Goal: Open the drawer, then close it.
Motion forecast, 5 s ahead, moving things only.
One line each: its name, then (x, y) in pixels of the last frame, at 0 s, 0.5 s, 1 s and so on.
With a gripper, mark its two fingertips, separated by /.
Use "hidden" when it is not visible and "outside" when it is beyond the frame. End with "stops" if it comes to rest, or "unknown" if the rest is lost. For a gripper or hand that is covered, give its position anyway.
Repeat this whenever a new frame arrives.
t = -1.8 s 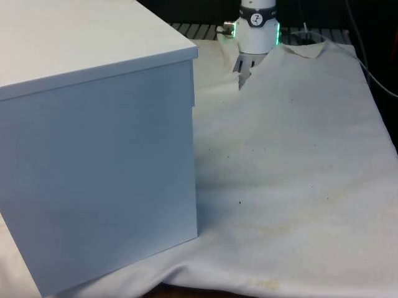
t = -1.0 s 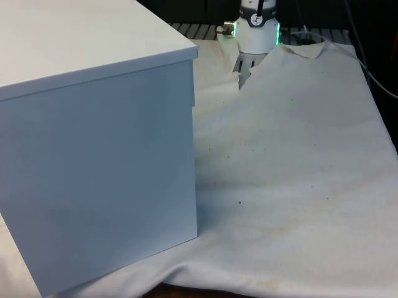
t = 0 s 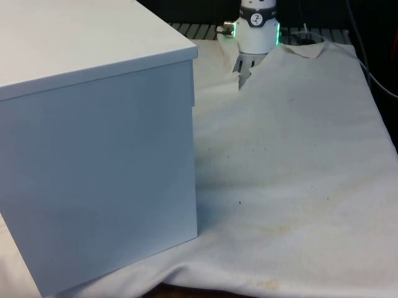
white drawer: (97, 57) (97, 57) (97, 57) (97, 57) (97, 57) (97, 57) (97, 57) (97, 57) (100, 57) (106, 56) (124, 53)
black robot gripper: outside outside outside outside (187, 12)/(239, 17) (179, 18)/(231, 22) (171, 28)/(220, 33) (166, 38)/(212, 47) (170, 42)/(198, 48) (177, 43)/(186, 47) (190, 41)/(198, 44)

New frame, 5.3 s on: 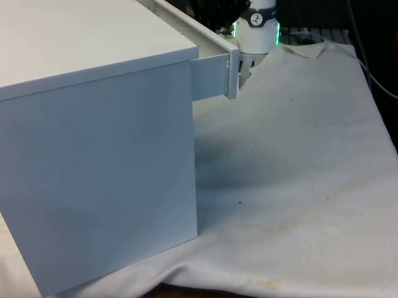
white drawer: (136, 51) (156, 48) (177, 45) (191, 43) (194, 50) (192, 61) stops
black robot gripper: (203, 39)/(210, 42) (222, 36)/(229, 39) (242, 34)/(249, 37) (255, 32)/(262, 35) (252, 35)/(265, 39) (245, 39)/(274, 45) (258, 45)/(295, 52) (272, 53)/(306, 60) (273, 58)/(296, 63) (271, 62)/(279, 65) (255, 58)/(262, 61)

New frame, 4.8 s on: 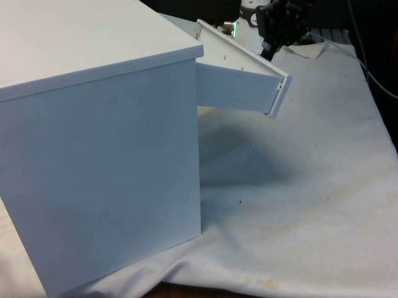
white drawer: (192, 61) (192, 61) (189, 60) (179, 54) (165, 51) (148, 51) (131, 50) (113, 53) (99, 55) hidden hidden
black robot gripper: (261, 60)/(268, 63) (245, 56)/(252, 59) (235, 53)/(243, 56) (226, 44)/(233, 47) (213, 38)/(220, 41) (198, 35)/(204, 38) (182, 31)/(188, 34) (165, 31)/(171, 34) (154, 31)/(160, 34) (162, 28)/(167, 31) (181, 17)/(186, 19)

